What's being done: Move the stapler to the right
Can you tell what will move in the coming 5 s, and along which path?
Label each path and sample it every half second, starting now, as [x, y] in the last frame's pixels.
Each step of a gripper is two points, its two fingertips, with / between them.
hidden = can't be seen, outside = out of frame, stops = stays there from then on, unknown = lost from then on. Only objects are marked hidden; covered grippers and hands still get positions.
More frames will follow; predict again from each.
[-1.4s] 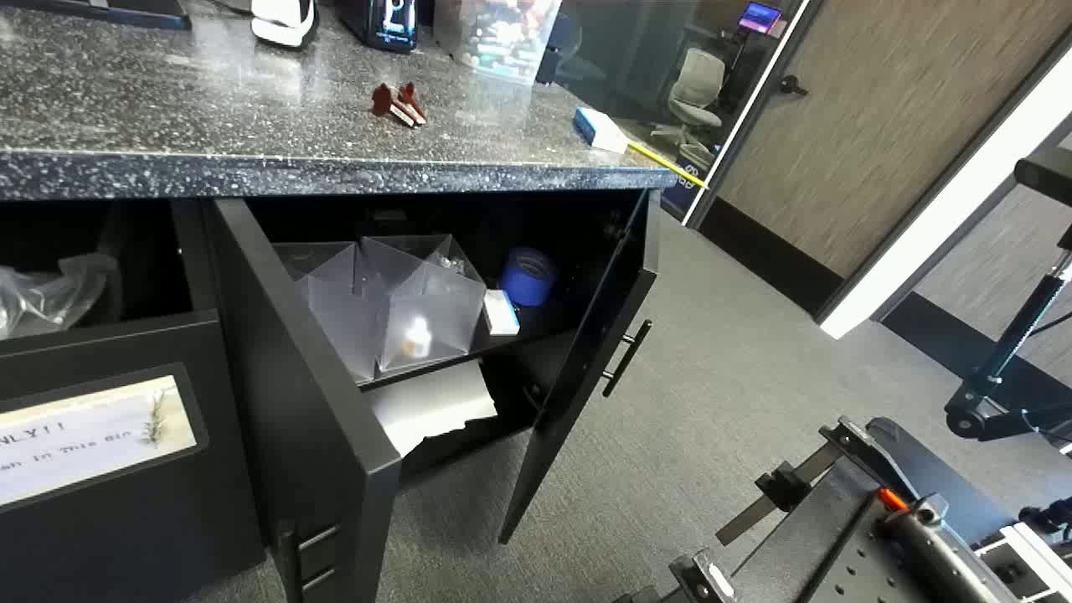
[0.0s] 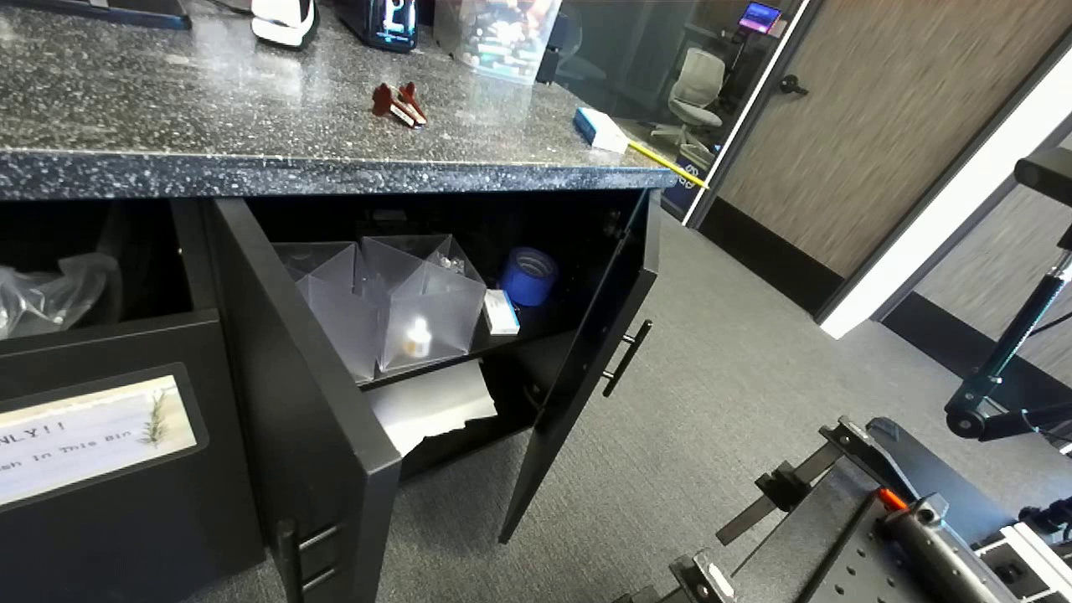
dark red staple remover: [399, 106] [399, 106] [399, 106] [399, 106] [399, 106] [399, 106] [390, 85] [459, 23] [551, 77] [551, 124] [553, 129]
black robot gripper: outside outside outside [436, 109]/[514, 114] [387, 121]/[462, 126] [377, 114]/[415, 116] [370, 93]/[397, 95] [443, 31]/[462, 38] [536, 82]/[558, 89] [536, 128]/[558, 134] [535, 114]/[578, 127]

